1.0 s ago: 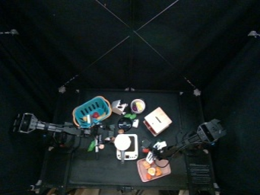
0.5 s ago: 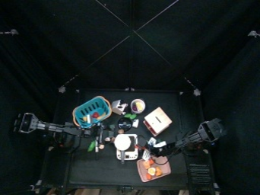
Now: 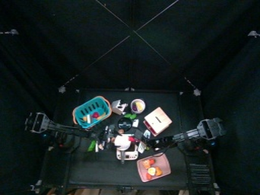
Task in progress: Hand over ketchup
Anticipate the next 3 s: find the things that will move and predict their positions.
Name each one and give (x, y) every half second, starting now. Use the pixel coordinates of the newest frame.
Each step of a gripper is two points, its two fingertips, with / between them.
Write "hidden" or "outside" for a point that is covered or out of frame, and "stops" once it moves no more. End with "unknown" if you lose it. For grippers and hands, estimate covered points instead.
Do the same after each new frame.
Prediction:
left gripper: (120, 147)/(122, 136) (126, 144)/(127, 133) (126, 143)/(127, 133) (127, 141)/(127, 135) stops

